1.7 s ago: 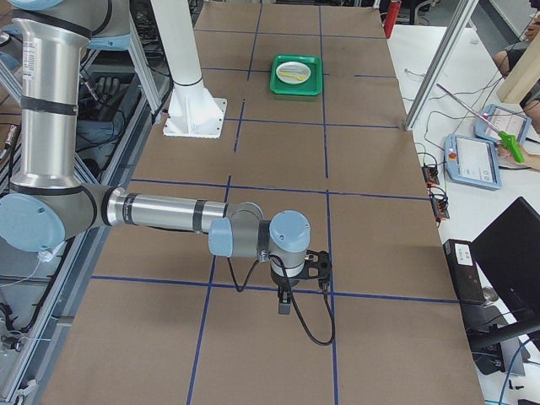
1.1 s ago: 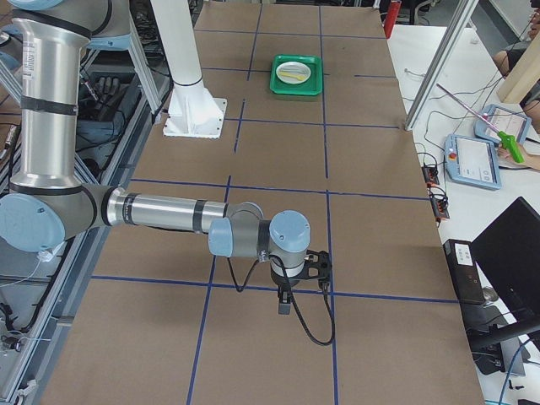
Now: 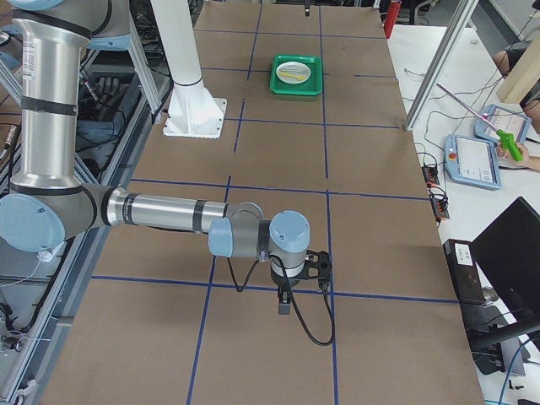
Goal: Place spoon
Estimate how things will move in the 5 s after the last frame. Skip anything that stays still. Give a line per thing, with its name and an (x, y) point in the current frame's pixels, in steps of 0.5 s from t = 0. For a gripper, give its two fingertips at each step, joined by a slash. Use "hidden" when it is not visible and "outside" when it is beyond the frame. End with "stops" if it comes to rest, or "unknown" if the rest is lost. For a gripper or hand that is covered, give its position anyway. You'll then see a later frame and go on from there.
robot's left gripper: (305, 14)/(305, 20) (304, 37)/(304, 44) (299, 58)/(300, 66) (295, 69)/(295, 76) (294, 74)/(294, 80) (294, 75)/(294, 81) (293, 77)/(292, 83) (292, 79)/(291, 83) (292, 80)/(291, 81) (292, 79)/(292, 81) (293, 71)/(293, 73)

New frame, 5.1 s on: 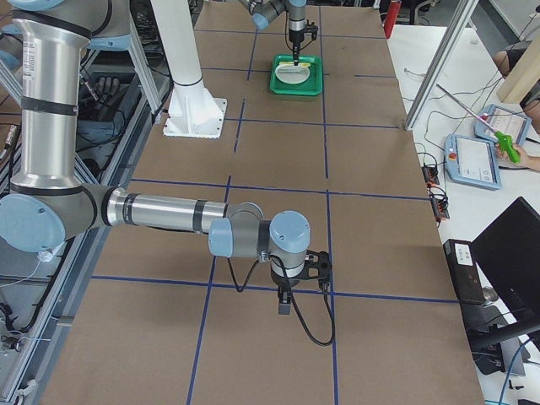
yellow plastic spoon: (296, 64) (298, 71) (299, 79) (297, 84) (295, 86) stops
robot's left gripper: (294, 68)/(294, 69) (298, 70)/(298, 71) (298, 82)/(298, 83) (295, 88)/(295, 89) (293, 89)/(293, 91) (293, 90)/(293, 91) (294, 87)/(294, 90) (301, 68)/(301, 73) (321, 33)/(321, 40) (331, 4)/(329, 13) outside/(312, 1)

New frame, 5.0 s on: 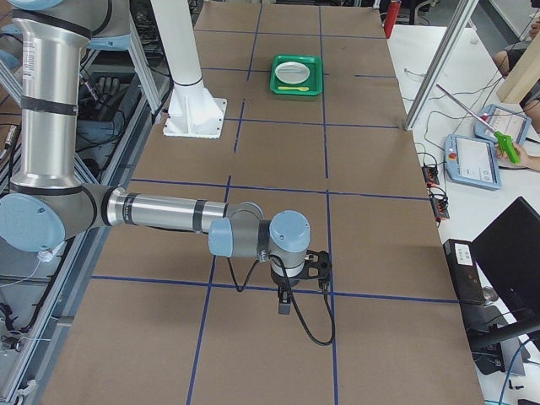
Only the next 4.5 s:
robot's left gripper: outside/(312, 1) outside/(298, 7) stops

